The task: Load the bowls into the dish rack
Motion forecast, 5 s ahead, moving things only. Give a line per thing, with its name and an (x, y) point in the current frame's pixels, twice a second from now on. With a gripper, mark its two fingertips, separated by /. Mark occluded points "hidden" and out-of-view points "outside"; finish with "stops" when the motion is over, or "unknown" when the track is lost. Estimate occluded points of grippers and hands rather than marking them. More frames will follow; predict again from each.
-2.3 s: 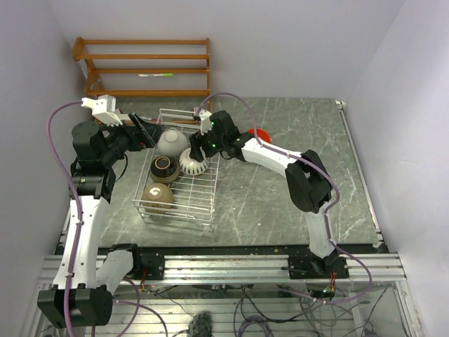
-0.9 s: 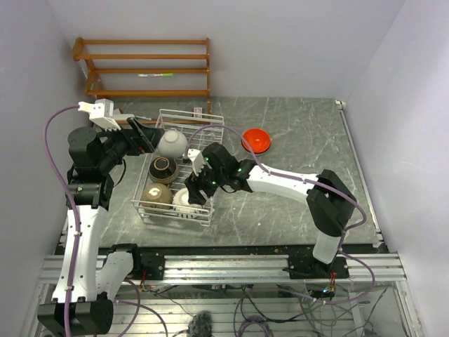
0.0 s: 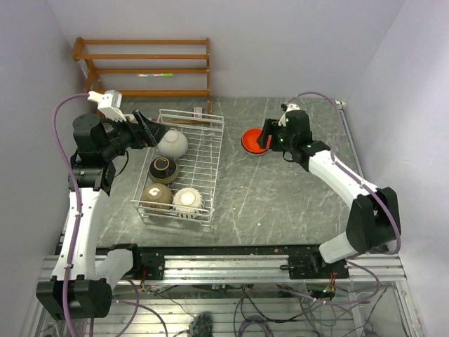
orange bowl: (256, 140) (256, 140) (256, 140) (256, 140) (254, 136) (252, 124) (238, 129) (231, 133) stops
robot's left gripper: (149, 127)/(167, 126) (151, 129)/(169, 129) (152, 131)/(170, 131) (152, 132)/(170, 133) (152, 133)/(170, 134) (162, 133)/(176, 133) (177, 132)/(184, 134) (199, 135)/(208, 137) (213, 137)/(223, 139) (221, 135)/(233, 139) (221, 138)/(237, 141)
robot's right gripper: (257, 140)/(273, 142) (265, 138)/(273, 139) (267, 140)/(272, 141) (268, 138)/(270, 138) (269, 136)/(270, 136) (265, 123)/(266, 123) (249, 125)/(249, 125) (241, 128)/(241, 128) stops

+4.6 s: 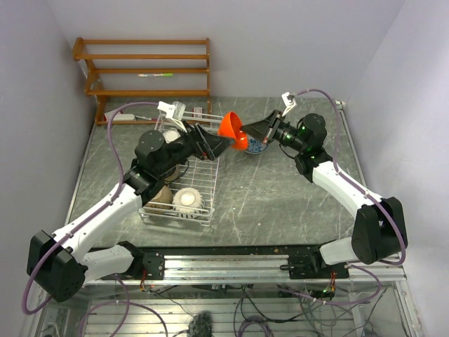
orange bowl: (232, 131) (231, 132) (230, 132) (230, 132) hidden hidden hidden (197, 150) (199, 163) (199, 166) (197, 172)
robot's left gripper: (221, 136)/(234, 140) (221, 138)/(237, 141) (219, 138)/(235, 140) (219, 137)/(232, 139) (207, 132)/(223, 135) (185, 136)/(205, 139) (189, 137)/(206, 144) (186, 145)/(202, 152) (191, 160)/(206, 169) (190, 164)/(206, 173) (192, 167)/(212, 178)
robot's right gripper: (240, 128)/(241, 128) (241, 129)/(242, 129) (241, 127)/(241, 127) (241, 127)/(241, 127) (242, 125)/(251, 123) (253, 128)/(265, 126) (258, 138)/(271, 137) (260, 143)/(272, 142) stops

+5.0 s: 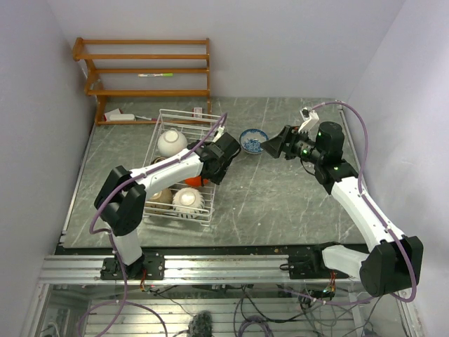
blue and white patterned bowl: (254, 142) (254, 142) (254, 142) (254, 142) (254, 142) (253, 142) (253, 141) (245, 139) (236, 138) (233, 138) (231, 138)
robot's left gripper: (192, 167)/(212, 178) (193, 167)/(214, 178) (200, 150)/(224, 160) (193, 155)/(216, 165) (188, 153)/(212, 164) (185, 154)/(209, 164) (184, 153)/(209, 163) (203, 152)/(226, 159) (215, 144)/(237, 150) (217, 147)/(238, 151) (218, 142)/(238, 144)
robot's right gripper: (261, 144)/(272, 143) (262, 144)/(273, 143) (261, 150)/(274, 153) (261, 139)/(273, 143) (260, 140)/(269, 143) (263, 143)/(264, 143) (261, 149)/(262, 150) (255, 135)/(255, 136) (237, 140)/(237, 140) stops

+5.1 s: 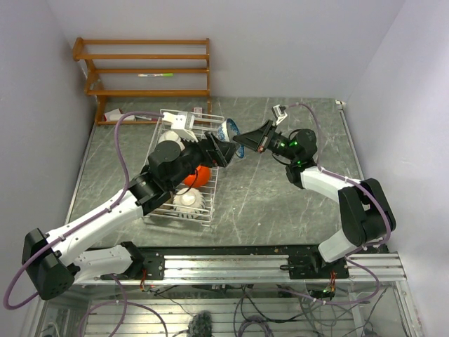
blue and white patterned bowl: (230, 138) (222, 138) (220, 137) (215, 138) (201, 131) hidden hidden hidden hidden hidden hidden
robot's left gripper: (218, 141)/(238, 144) (213, 144)/(231, 145) (209, 143)/(228, 144) (204, 143)/(223, 147) (192, 138)/(211, 142) (192, 130)/(210, 136) (196, 130)/(211, 140) (196, 131)/(209, 142) (198, 133)/(211, 144) (196, 138)/(209, 149) (195, 139)/(208, 151)
robot's right gripper: (233, 137)/(233, 138) (226, 137)/(226, 137) (223, 136)/(223, 137) (221, 132)/(221, 134) (238, 124)/(239, 126) (256, 135)/(261, 136) (257, 148)/(262, 151) (258, 150)/(263, 153) stops

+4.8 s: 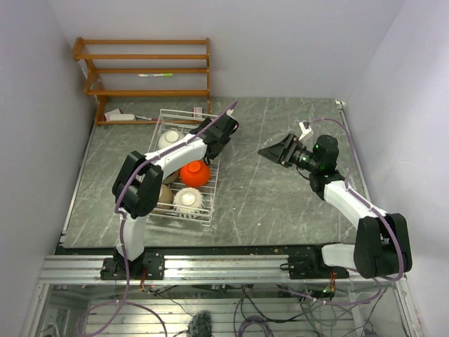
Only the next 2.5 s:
robot's left gripper: (195, 139)/(208, 151) (196, 139)/(209, 151) (197, 141)/(213, 156) (198, 142)/(215, 156) (189, 128)/(211, 140) (159, 146)/(186, 154)
robot's right gripper: (259, 151)/(265, 153) (260, 152)/(265, 155) (260, 152)/(265, 154) (260, 151)/(267, 154) (263, 148)/(279, 150) (239, 159)/(260, 154)

